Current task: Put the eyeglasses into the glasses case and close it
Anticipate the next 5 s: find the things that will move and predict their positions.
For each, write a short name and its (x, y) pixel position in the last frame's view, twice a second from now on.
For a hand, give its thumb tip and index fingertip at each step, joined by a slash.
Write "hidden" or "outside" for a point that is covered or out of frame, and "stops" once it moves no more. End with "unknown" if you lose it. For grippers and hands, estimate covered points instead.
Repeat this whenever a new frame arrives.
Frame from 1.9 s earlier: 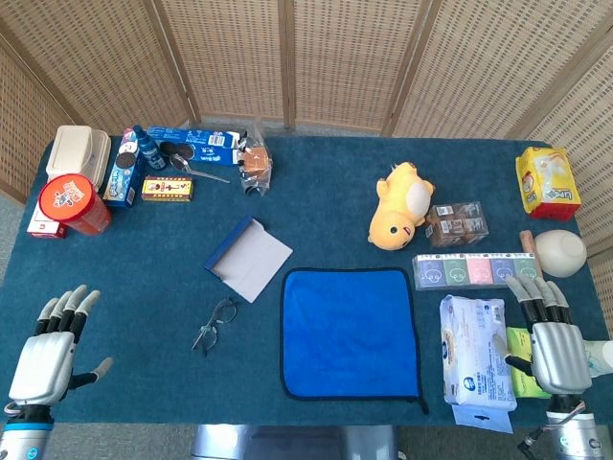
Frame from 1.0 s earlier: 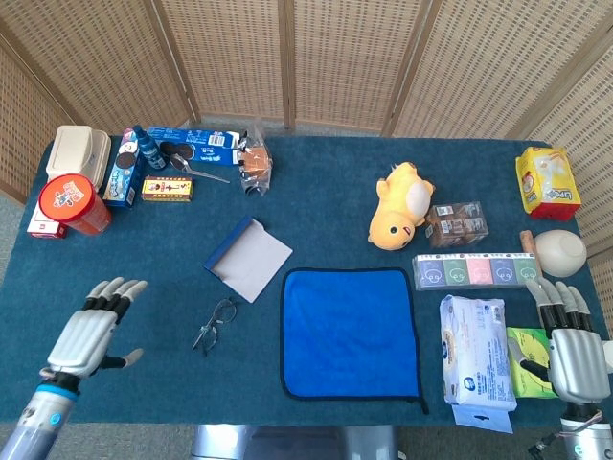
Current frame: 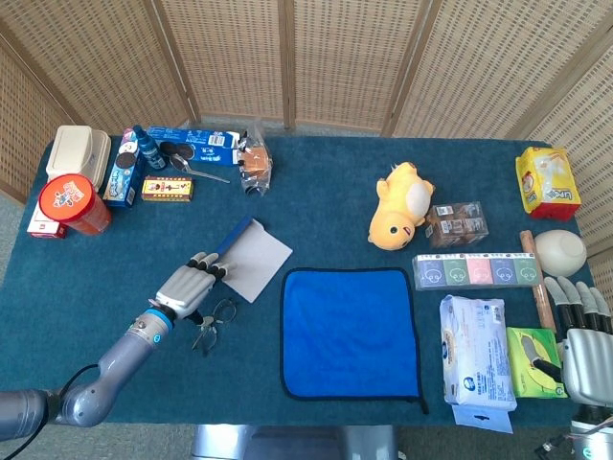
blue folding glasses case: (248, 259) (243, 265) (219, 268) (214, 267) (214, 267) (216, 270) (219, 281) stops
thin-framed eyeglasses: (215, 326) (215, 326) (197, 323) (191, 324) stops
left robot hand: (212, 319)/(227, 267) (199, 318)/(216, 271) (171, 307)/(194, 254) (167, 287)/(185, 232) (185, 274)/(201, 220) (212, 276)/(231, 224) (220, 288)/(242, 236) (217, 285)/(240, 230) (189, 323)/(208, 278) (178, 339)/(193, 300) (186, 337)/(197, 306)
right robot hand: (525, 337)/(547, 279) (526, 338)/(547, 279) (528, 341)/(549, 282) (532, 344)/(556, 285) (535, 345)/(559, 285) (539, 345)/(565, 287) (541, 347)/(567, 289) (535, 346)/(559, 287) (518, 344)/(539, 285) (517, 345)/(538, 286) (525, 348)/(549, 289)

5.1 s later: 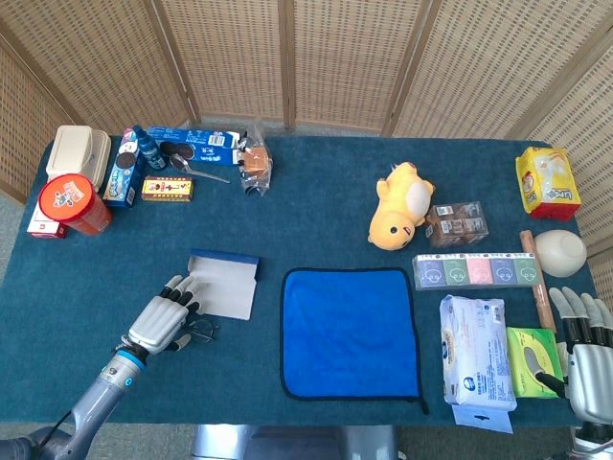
thin-framed eyeglasses: (190, 326) (190, 324) (191, 323) (192, 321) (205, 301) (221, 285) stops
left robot hand: (189, 336)/(199, 308) (188, 333)/(196, 313) (191, 328)/(195, 312) (193, 326)/(196, 310) (204, 307)/(210, 289) (216, 290)/(224, 270) (216, 290)/(230, 259) (206, 287)/(225, 242) (201, 280)/(222, 230) (205, 280)/(223, 233) (211, 288)/(230, 240)
right robot hand: (527, 349)/(552, 289) (528, 350)/(553, 290) (532, 351)/(557, 291) (534, 352)/(562, 292) (536, 353)/(565, 293) (541, 355)/(571, 296) (545, 356)/(576, 298) stops

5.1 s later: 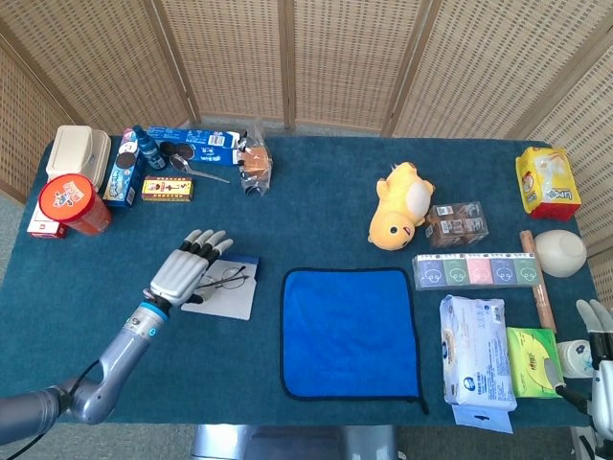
blue folding glasses case: (220, 285) (220, 285) (220, 285) (220, 285) (220, 285) (220, 285) (220, 285) (222, 289) (225, 297) (227, 300) (224, 314)
thin-framed eyeglasses: (220, 282) (220, 282) (227, 273) (230, 270) (230, 270) (231, 269) (231, 269) (232, 274) (233, 280) (235, 284) (234, 298)
left robot hand: (212, 290)/(232, 241) (202, 292)/(225, 249) (208, 275)/(233, 230) (216, 271)/(238, 226) (218, 270)/(240, 225) (220, 272)/(241, 227) (220, 284)/(241, 239) (223, 297)/(245, 251) (228, 308)/(250, 261) (238, 315)/(263, 268) (236, 332)/(261, 285)
right robot hand: (547, 360)/(578, 302) (549, 361)/(581, 303) (550, 364)/(583, 306) (553, 364)/(586, 307) (555, 367)/(590, 309) (556, 368)/(592, 310) (554, 365)/(588, 308) (543, 365)/(570, 306) (527, 364)/(546, 304) stops

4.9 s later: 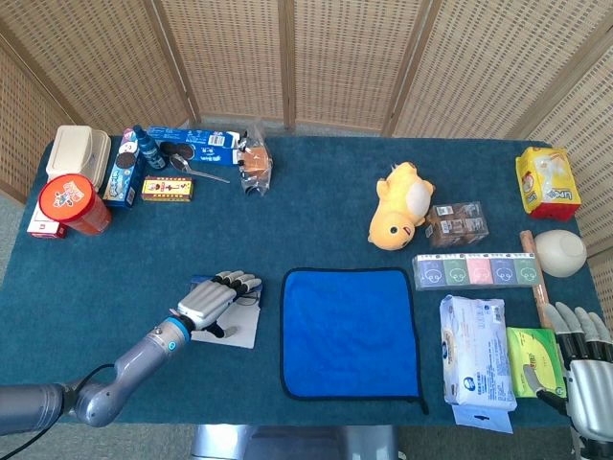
blue folding glasses case: (224, 311) (222, 324) (216, 340) (210, 359) (201, 377) (194, 390) (194, 394) stops
thin-framed eyeglasses: (234, 295) (235, 310) (226, 326) (221, 344) (211, 360) (203, 371) (201, 375) stops
left robot hand: (236, 329)/(261, 282) (236, 346)/(263, 299) (226, 364)/(254, 315) (221, 384)/(249, 333) (211, 401)/(238, 348) (203, 414)/(229, 359) (203, 419)/(230, 363) (202, 421)/(228, 365) (185, 411)/(207, 355) (153, 430)/(176, 376) (142, 445)/(165, 399)
right robot hand: (526, 366)/(546, 306) (522, 366)/(540, 306) (512, 365)/(528, 304) (508, 368)/(520, 306) (505, 372)/(516, 310) (503, 375)/(513, 314) (500, 377)/(508, 316) (501, 378)/(510, 317) (497, 374)/(505, 312) (483, 368)/(487, 307) (485, 373)/(488, 311)

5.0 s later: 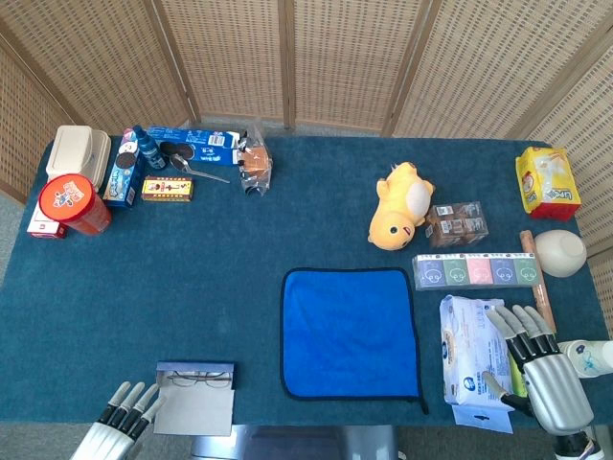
blue folding glasses case: (194, 398) (194, 398) (194, 398) (195, 397) (197, 395) (199, 389) (199, 387) (201, 386) (203, 378) (205, 369) (206, 366)
thin-framed eyeglasses: (201, 379) (201, 379) (201, 379) (202, 378) (203, 376) (206, 373) (206, 373) (208, 372) (211, 370) (211, 369) hidden
left robot hand: (142, 445)/(165, 399) (147, 443)/(169, 398) (160, 440)/(181, 395) (168, 435)/(189, 393) (170, 430)/(190, 389) (168, 422)/(189, 375) (168, 419)/(182, 383) (169, 417)/(181, 386) (171, 402)/(178, 372) (174, 379)/(179, 348) (178, 363)/(187, 323)
right robot hand: (485, 373)/(488, 311) (493, 377)/(497, 314) (507, 379)/(514, 317) (520, 384)/(531, 320) (527, 386)/(541, 322) (532, 389)/(547, 325) (534, 388)/(550, 325) (538, 388)/(555, 325) (541, 389)/(561, 326) (544, 390)/(564, 327) (547, 391)/(568, 328)

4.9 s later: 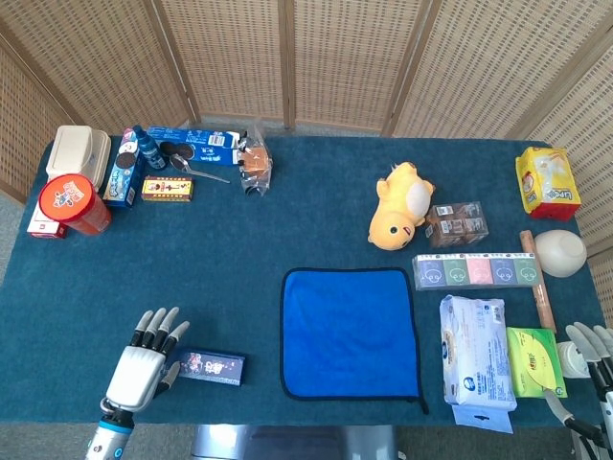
blue folding glasses case: (206, 366) (205, 365) (205, 365) (205, 365) (207, 363) (208, 362) (208, 361) (207, 356) (205, 333) (203, 303) (202, 287)
left robot hand: (178, 364)/(188, 324) (178, 358)/(186, 316) (176, 365)/(182, 321) (181, 388)/(190, 344) (195, 381)/(207, 340) (203, 379)/(217, 336) (205, 380)/(217, 335) (207, 372)/(215, 336) (208, 349)/(211, 313) (204, 319)/(210, 278) (199, 313)/(205, 265)
right robot hand: (547, 391)/(568, 328) (546, 390)/(567, 326) (542, 385)/(562, 322) (544, 382)/(564, 318) (551, 383)/(575, 319) (556, 384)/(580, 320) (557, 385)/(582, 321) (559, 386)/(585, 322) (556, 384)/(581, 320) (549, 380)/(572, 316) (542, 374)/(562, 310)

